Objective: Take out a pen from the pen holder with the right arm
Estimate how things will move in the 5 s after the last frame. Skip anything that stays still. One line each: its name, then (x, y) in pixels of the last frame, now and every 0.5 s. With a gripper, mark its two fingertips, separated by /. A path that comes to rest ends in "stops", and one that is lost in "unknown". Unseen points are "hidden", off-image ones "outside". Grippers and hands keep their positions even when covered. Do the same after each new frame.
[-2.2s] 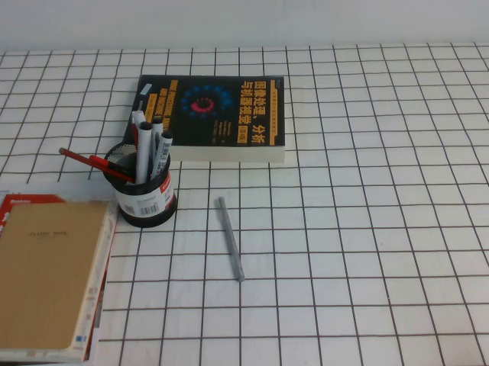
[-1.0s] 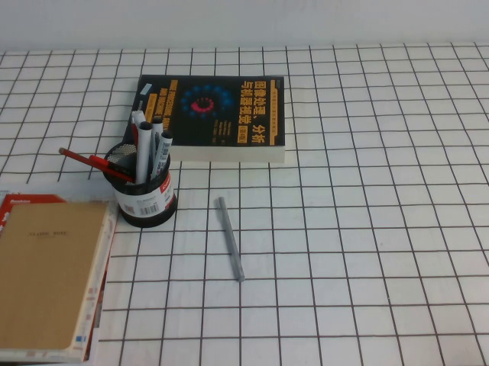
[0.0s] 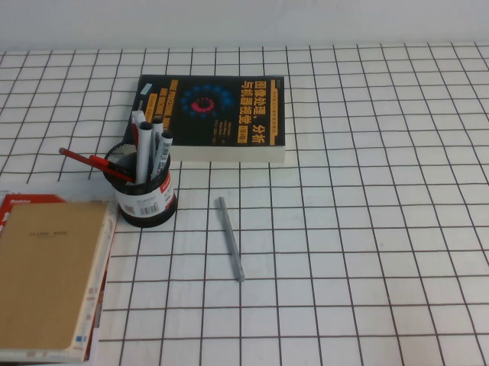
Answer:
black robot gripper: outside outside (434, 242)/(435, 225) (285, 228)/(288, 203) (221, 218)/(227, 177) (186, 219)/(185, 165) (164, 212)/(162, 156) (156, 202)/(157, 152) (152, 195)/(155, 148) (148, 188)/(152, 144) (151, 188)/(155, 148)

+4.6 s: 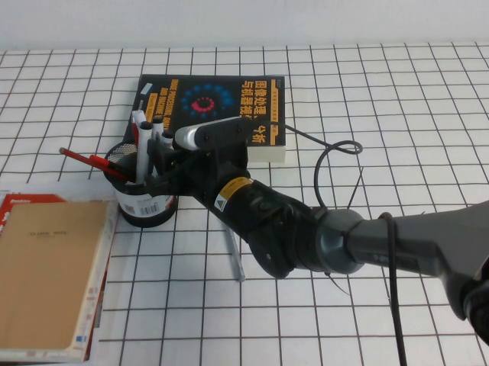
white marker with black cap: (157, 173) (159, 172) (160, 169) (159, 136) (222, 156) (260, 204) (250, 233) (243, 234) stops
black robot gripper: (147, 188)/(151, 144) (152, 188)/(156, 149) (148, 183)/(156, 144) (143, 149)/(150, 105) (194, 142)/(208, 106) (231, 174)/(247, 152) (232, 206)/(244, 192) (227, 208)/(239, 195) (233, 193)/(247, 181) (288, 199)/(294, 184) (416, 261)/(408, 240)

